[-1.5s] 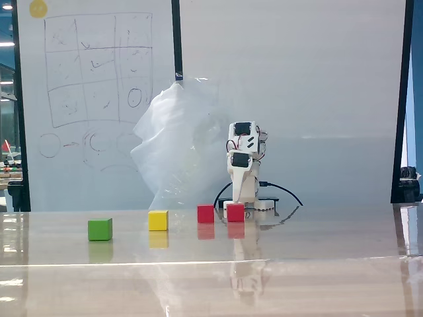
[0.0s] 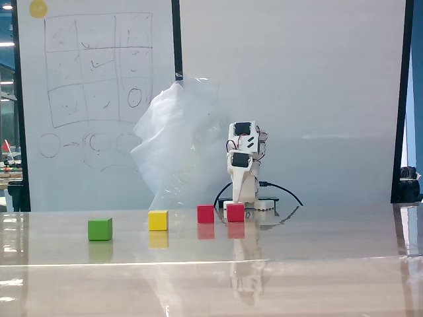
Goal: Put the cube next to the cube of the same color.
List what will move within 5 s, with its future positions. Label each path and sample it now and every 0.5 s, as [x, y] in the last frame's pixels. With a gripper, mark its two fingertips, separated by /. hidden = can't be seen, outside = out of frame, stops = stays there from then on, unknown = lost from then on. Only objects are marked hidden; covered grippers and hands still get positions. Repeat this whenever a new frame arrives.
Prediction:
red cube: [235, 213] [235, 213] [235, 213] [235, 213] [235, 213] [235, 213] [235, 213] [235, 213] [235, 213] [235, 208] [217, 185]
white robot gripper: [235, 202]/[236, 201] [235, 202]/[236, 201] [235, 202]/[236, 201] [235, 196]/[236, 196] [234, 187]/[235, 186] [233, 180]/[235, 180] [231, 179]/[235, 179] [233, 203]/[236, 201] [235, 217]/[237, 215] [234, 216]/[236, 214] [216, 194]/[219, 192]

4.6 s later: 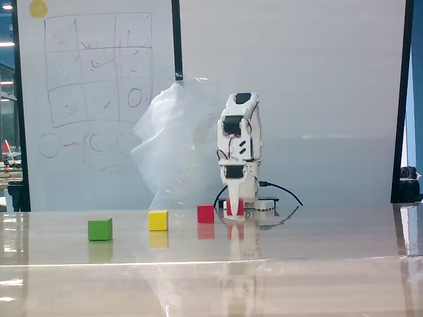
red cube: [235, 207] [213, 180] [195, 175] [185, 204] [183, 213] stops
white robot gripper: [234, 216]/[236, 213] [212, 188]/[214, 186] [194, 183]/[197, 181] [183, 213]/[187, 211] [180, 223]/[186, 219] [182, 191]/[188, 191] [211, 174]/[215, 175] [247, 163]/[247, 163] [254, 199]/[253, 198] [253, 202]/[252, 201] [253, 202]/[252, 201]

